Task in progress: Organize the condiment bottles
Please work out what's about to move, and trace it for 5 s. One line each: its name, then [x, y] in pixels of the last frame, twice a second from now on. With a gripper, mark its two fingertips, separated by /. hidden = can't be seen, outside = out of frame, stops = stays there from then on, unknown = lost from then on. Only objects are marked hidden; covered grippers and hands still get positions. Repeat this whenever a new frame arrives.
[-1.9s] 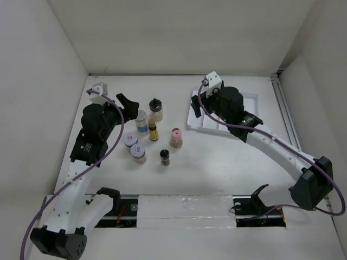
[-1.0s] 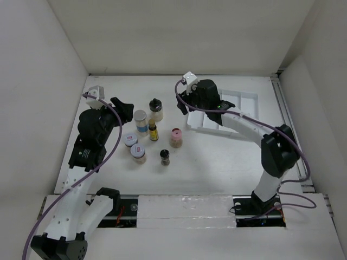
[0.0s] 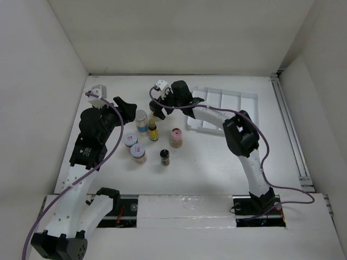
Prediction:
clear jar with black spout cap: [156, 110] [157, 110] [186, 89] [199, 86] [201, 91] stops
yellow-label bottle: [153, 131] [153, 131] [153, 131] [153, 131] [153, 131] [153, 131] [153, 131] [153, 131] [160, 123] [207, 92] [215, 92]
robot's right gripper: [154, 115]/[162, 104] [152, 109]/[159, 101] [189, 75]/[199, 69] [194, 88]/[204, 84] [197, 89]/[208, 86] [193, 85]/[205, 80] [146, 130]/[152, 115] [147, 126]/[152, 117] [153, 120]/[156, 115] [206, 78]/[212, 75] [213, 84]/[219, 82]

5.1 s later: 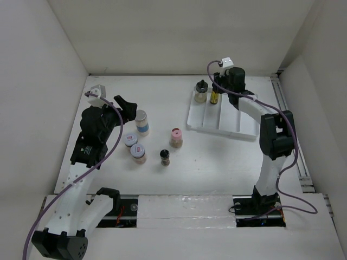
pink-capped spice jar: [176, 138] [176, 138] [176, 138] [176, 138] [175, 138] [176, 138] [177, 136] [188, 121] [213, 101] stops
robot's right gripper: [213, 84]/[218, 83] [210, 82]/[223, 79] [190, 93]/[193, 91] [173, 131]/[184, 118] [169, 134]/[178, 122] [170, 134]/[180, 122] [173, 136]/[179, 129] [186, 105]/[195, 99] [208, 97]/[218, 94] [211, 99]/[220, 96] [203, 100]/[217, 95]

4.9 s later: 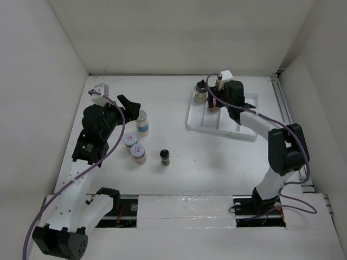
small black-capped shaker: [165, 158] [165, 158] [165, 157] [174, 149] [198, 129] [215, 115] hidden [215, 114] stops
tall blue-label jar: [142, 123] [142, 123] [142, 123] [142, 123] [142, 123] [142, 123] [142, 123] [142, 123] [143, 121] [205, 76] [240, 80]
robot's left gripper: [123, 107]/[139, 104] [123, 107]/[139, 104] [123, 107]/[138, 103] [123, 107]/[139, 104] [124, 107]/[139, 104] [124, 107]/[139, 104] [122, 107]/[137, 103] [116, 106]/[132, 102] [117, 106]/[133, 102] stops
robot's right gripper: [207, 99]/[221, 95] [168, 149]/[176, 133] [161, 162]/[165, 146] [161, 152]/[164, 144] [206, 99]/[214, 96] [209, 110]/[219, 107] [195, 105]/[209, 98] [140, 131]/[147, 115] [134, 123]/[138, 113] [190, 64]/[202, 54] [235, 72]/[247, 70]

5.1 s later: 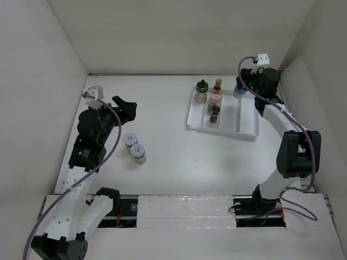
tall blue-label jar: [242, 86] [236, 92] [231, 94] stops
robot's left gripper: [119, 107]/[135, 103] [119, 106]/[135, 103] [120, 106]/[136, 103] [119, 106]/[135, 102] [112, 109]/[130, 102] [113, 109]/[131, 102] stops
robot's right gripper: [236, 77]/[249, 76] [231, 86]/[242, 85] [225, 84]/[240, 82] [210, 70]/[213, 68] [150, 148]/[154, 130] [137, 162]/[141, 145] [132, 157]/[136, 141] [142, 140]/[147, 128] [139, 145]/[144, 127] [136, 155]/[141, 138] [132, 150]/[136, 138]

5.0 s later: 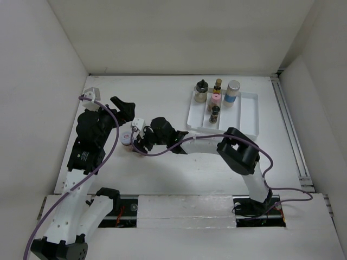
short white-lidded jar: [139, 148] [157, 128] [246, 81] [256, 99] [249, 99] stops
short white-lidded jar: [128, 141] [128, 141] [128, 141] [128, 141] [128, 141] [128, 141] [128, 141] [128, 141] [130, 140] [190, 108] [238, 104]
robot's left gripper: [115, 108]/[134, 103] [116, 108]/[134, 103] [116, 108]/[134, 103] [117, 108]/[135, 103] [119, 108]/[137, 103] [120, 108]/[138, 104] [118, 106]/[125, 104] [107, 109]/[126, 101] [108, 109]/[126, 102] [110, 109]/[128, 102] [119, 107]/[137, 102]
robot's right gripper: [132, 150]/[136, 138] [150, 128]/[156, 116] [239, 71]/[254, 68] [251, 90]/[264, 91] [246, 91]/[257, 92] [249, 74]/[261, 74] [160, 102]/[161, 100] [128, 148]/[132, 131] [124, 144]/[128, 133] [162, 116]/[169, 106] [240, 104]/[253, 105]

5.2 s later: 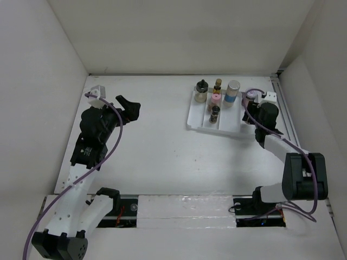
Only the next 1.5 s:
robot's right gripper: [246, 111]/[259, 114] [243, 115]/[255, 118] [245, 105]/[263, 110] [190, 103]/[205, 91]

